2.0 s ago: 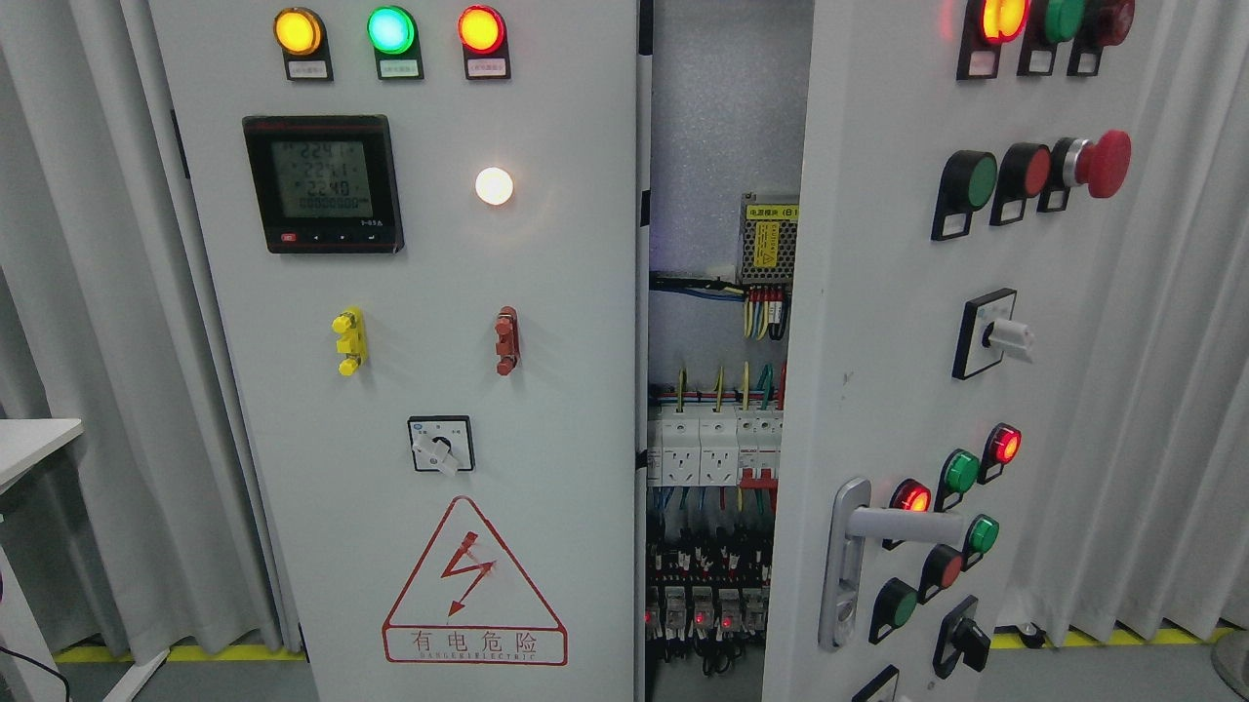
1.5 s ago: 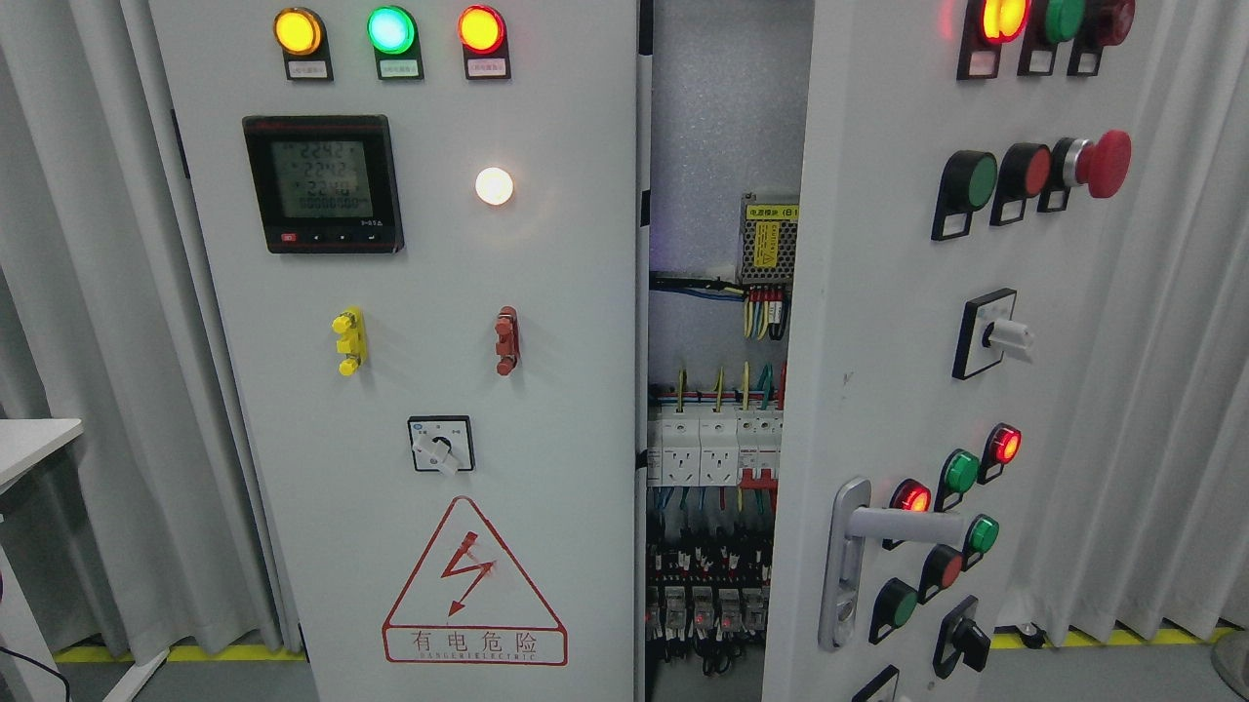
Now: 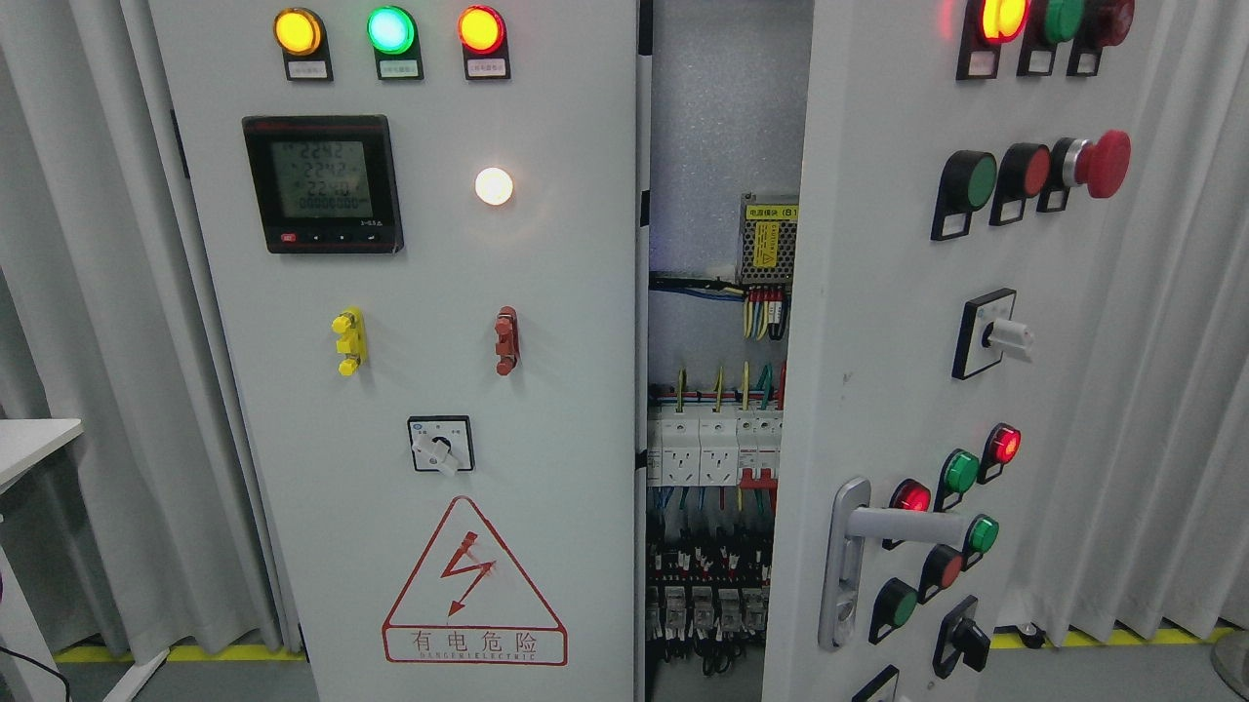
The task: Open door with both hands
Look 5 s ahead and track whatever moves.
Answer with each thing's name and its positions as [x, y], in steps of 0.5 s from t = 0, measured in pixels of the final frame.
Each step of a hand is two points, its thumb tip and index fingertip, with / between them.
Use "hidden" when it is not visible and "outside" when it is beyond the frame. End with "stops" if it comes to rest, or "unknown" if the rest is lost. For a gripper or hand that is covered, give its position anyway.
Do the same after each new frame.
left robot hand: outside outside outside [404, 669]/[533, 644] [408, 492]/[547, 483] [410, 342]/[564, 347] [437, 245]/[602, 251] [514, 154]/[691, 163] [626, 165]/[792, 192] [697, 198]/[853, 231] [766, 199]/[908, 245]

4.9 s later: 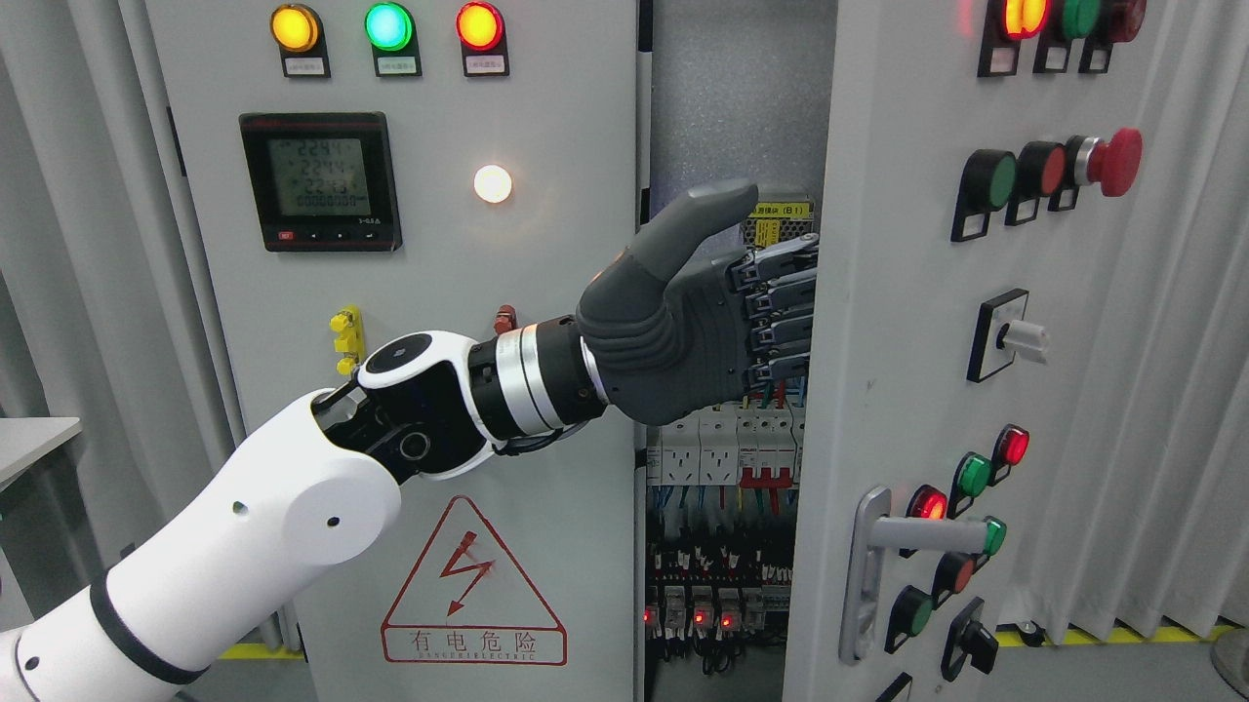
gray cabinet door with handle and buttons: [952, 331] [993, 331] [1044, 338] [1092, 345] [1126, 363] [1142, 372] stops
left robot hand: [753, 191]/[894, 236] [827, 234]/[975, 285] [905, 255]/[1049, 314] [979, 273]/[1135, 341] [1122, 240]/[1216, 312] [1214, 215]/[1247, 295] [1247, 213]/[1247, 300] [1247, 235]/[1247, 321] [1247, 241]/[1247, 327] [1218, 233]/[1247, 308] [1075, 304]/[1157, 353]

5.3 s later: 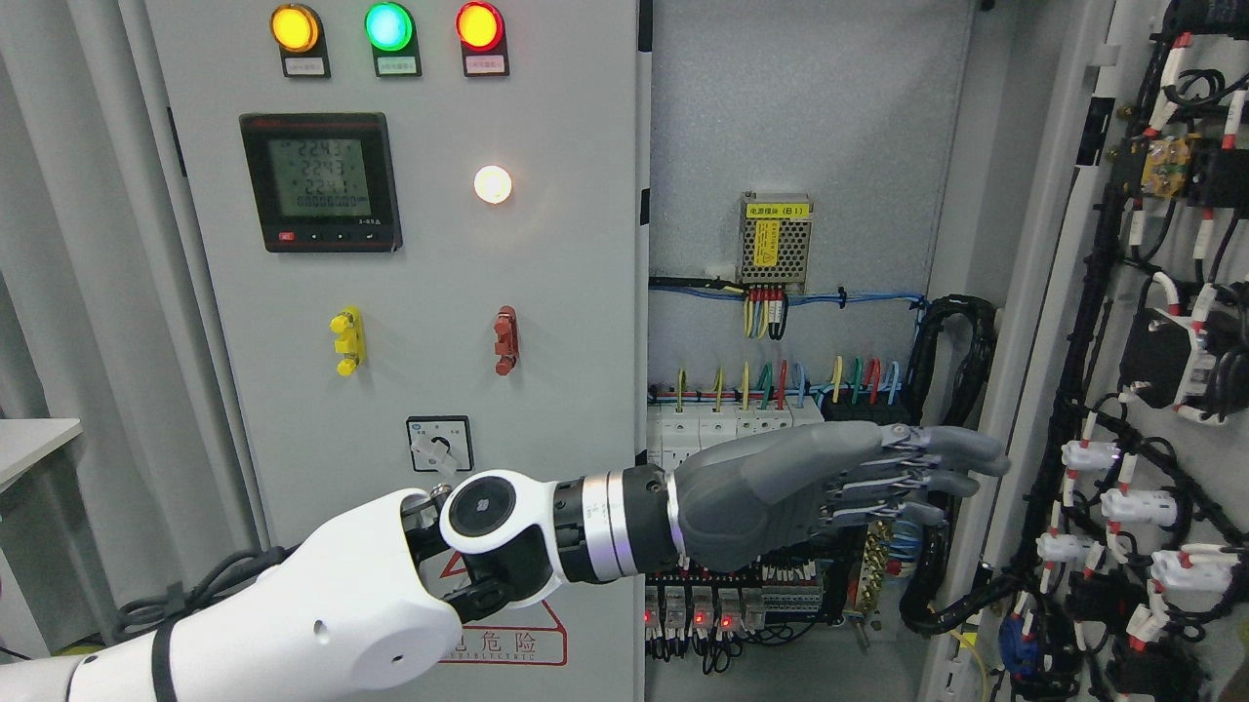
right robot hand: outside outside outside outside outside [804, 700]/[775, 690] [794, 661]/[763, 614] [768, 574]/[733, 501] [747, 484]/[704, 415] [742, 428]/[693, 372] [733, 400]/[679, 356]

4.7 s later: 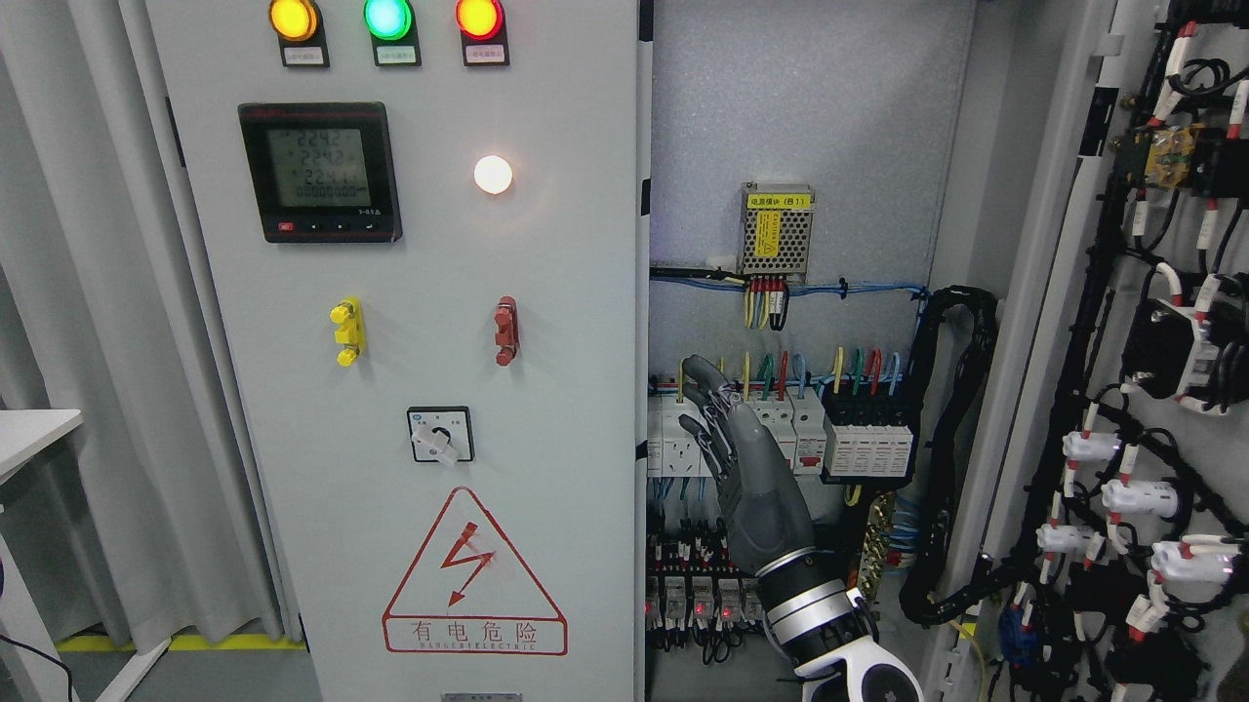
gray cabinet door with meter and warning sign: [433, 326] [433, 326] [433, 326] [433, 326] [433, 326] [433, 326] [433, 326] [431, 326] [429, 326] [424, 326] [394, 326]
right robot hand: [742, 409]/[689, 361] [727, 393]/[671, 352] [713, 377]/[653, 343] [703, 363]/[640, 338] [701, 355]/[636, 339] [699, 353]/[634, 337] [701, 350]/[633, 337] [712, 347]/[634, 335] stops

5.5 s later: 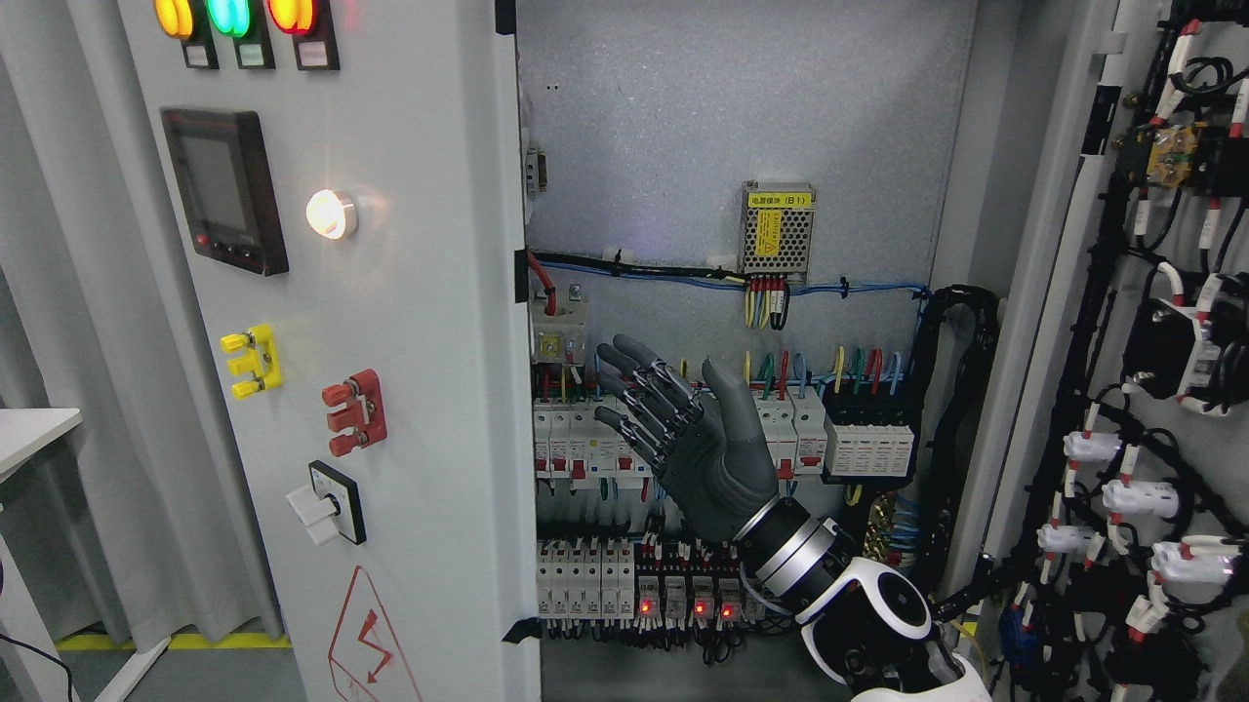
gray cabinet door with meter and warning sign: [363, 326] [267, 325] [172, 324] [149, 325] [148, 326] [148, 326] [138, 335] [124, 350] [116, 361] [109, 370] [107, 374]
right robot hand: [710, 361]/[617, 339] [648, 406]/[548, 383] [587, 451]/[479, 428] [518, 507]/[396, 483] [443, 576]/[292, 562] [400, 614]/[245, 608] [362, 638]/[211, 633] [330, 651]/[189, 647] [303, 658]/[170, 655] [276, 665]/[151, 663] [220, 694]/[105, 682]

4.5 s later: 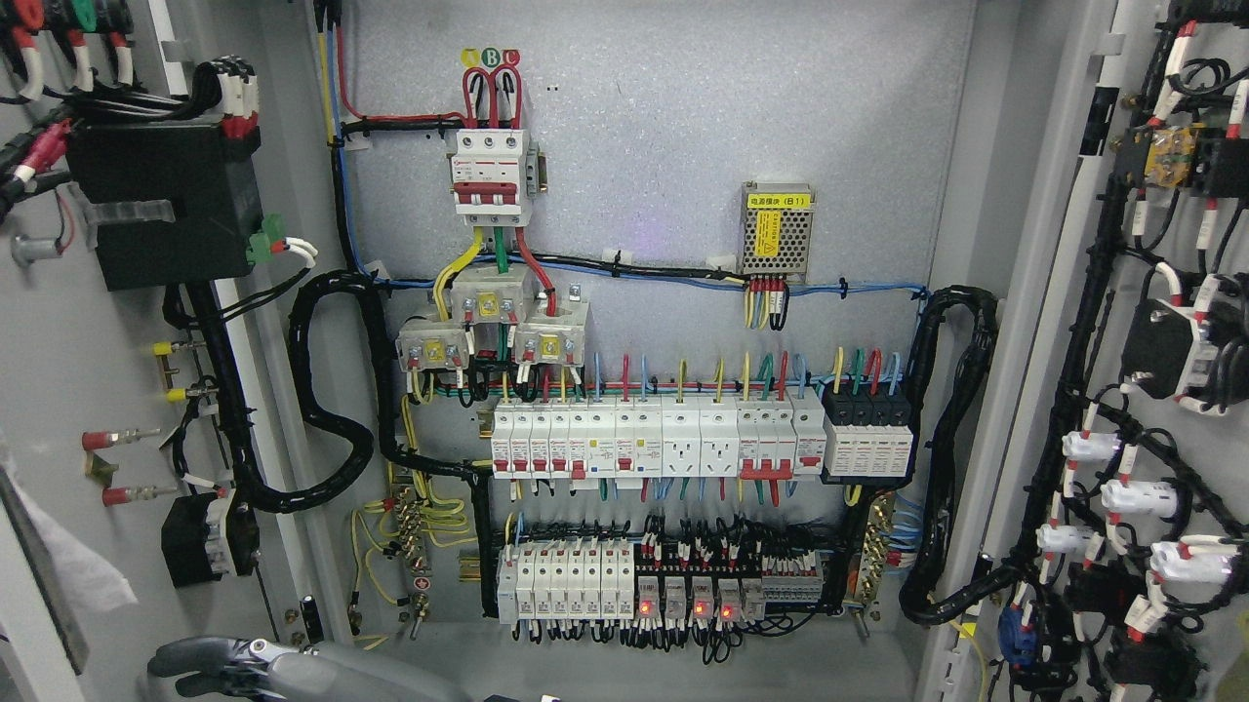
right robot hand: [275, 665]/[150, 663] [219, 694]/[104, 682] [201, 675]/[94, 671] [175, 680]/[63, 680] [145, 680]/[31, 684] [121, 686]/[14, 692] [112, 696]/[7, 699] [126, 689]/[23, 689] [200, 634]/[87, 625] [356, 649]/[227, 609] [548, 692]/[469, 656]

